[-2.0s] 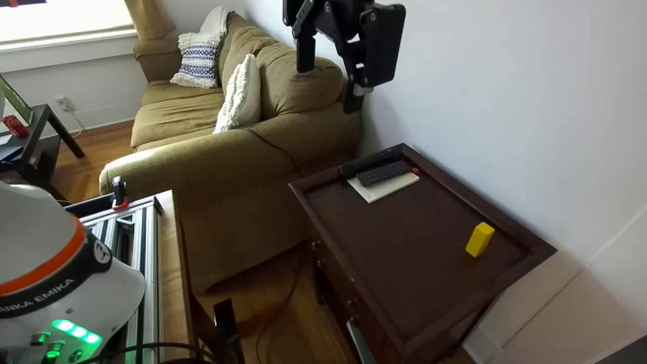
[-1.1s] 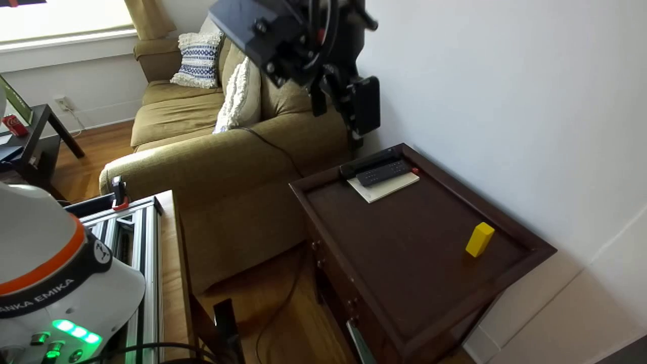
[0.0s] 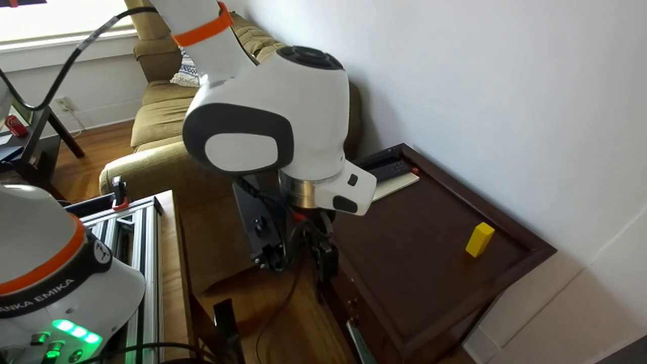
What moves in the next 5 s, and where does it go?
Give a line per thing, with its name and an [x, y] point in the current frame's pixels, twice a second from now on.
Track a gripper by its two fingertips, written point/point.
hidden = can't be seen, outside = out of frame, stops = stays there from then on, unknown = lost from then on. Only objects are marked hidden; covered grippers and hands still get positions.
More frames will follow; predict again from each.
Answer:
gripper: [322, 275]/[304, 239] [317, 292]/[298, 256] [318, 290]/[299, 255] [316, 306]/[304, 269] [326, 324]/[313, 286] [334, 329]/[319, 293] [345, 326]/[329, 292] [348, 315]/[339, 298] [353, 312]/[340, 291] [354, 311]/[345, 296] [353, 310]/[347, 299]

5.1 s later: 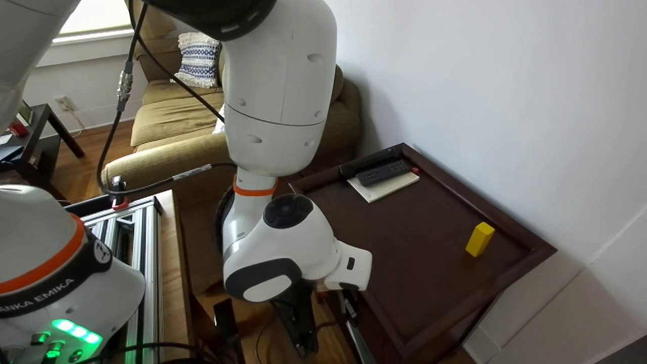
dark wooden drawer: [388, 263] [388, 263] [371, 272] [352, 281] [335, 289] [330, 292] stops
gripper: [353, 310]/[347, 299] [351, 311]/[345, 301] [333, 322]/[326, 311] [310, 336]/[304, 325] [293, 347]/[287, 335] [286, 351]/[281, 338] outside/[244, 360] outside/[249, 362] outside/[250, 362] outside/[262, 342] outside/[276, 315]

